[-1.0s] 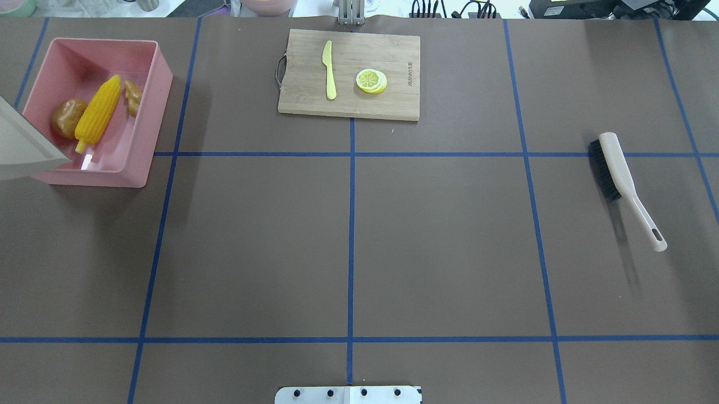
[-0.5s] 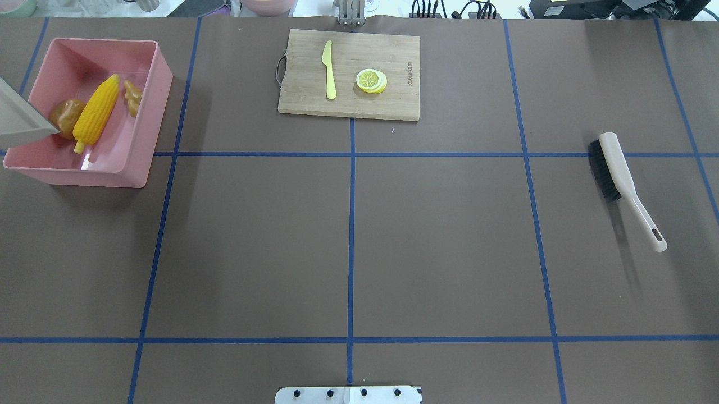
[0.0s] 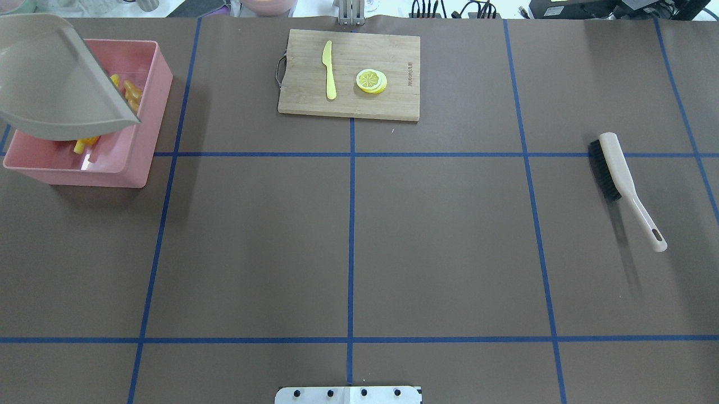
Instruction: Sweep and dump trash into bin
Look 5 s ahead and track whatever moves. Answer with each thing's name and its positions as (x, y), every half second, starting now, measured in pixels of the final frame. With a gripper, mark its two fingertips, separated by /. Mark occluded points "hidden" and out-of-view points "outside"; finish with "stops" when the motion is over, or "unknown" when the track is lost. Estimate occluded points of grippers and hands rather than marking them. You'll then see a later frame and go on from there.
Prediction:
white plastic dustpan: (51, 76) (136, 112) (207, 181) (266, 243) (266, 264) (271, 268) stops
robot's left gripper: outside (69, 121)/(71, 137) (160, 181)/(158, 196) (220, 233)/(217, 248) (222, 256)/(220, 271) (228, 265)/(226, 280) (229, 265)/(227, 281) (228, 250)/(223, 292) (215, 229)/(212, 274) (149, 151)/(166, 192) (16, 94)/(53, 120)

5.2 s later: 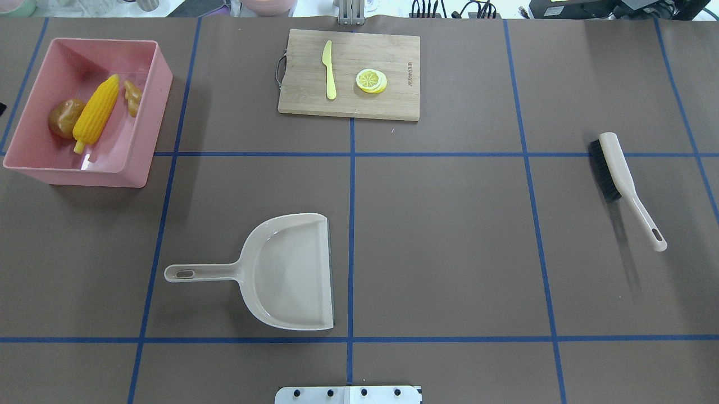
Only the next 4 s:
robot's left gripper: outside/(4, 113) outside outside outside outside outside outside outside outside

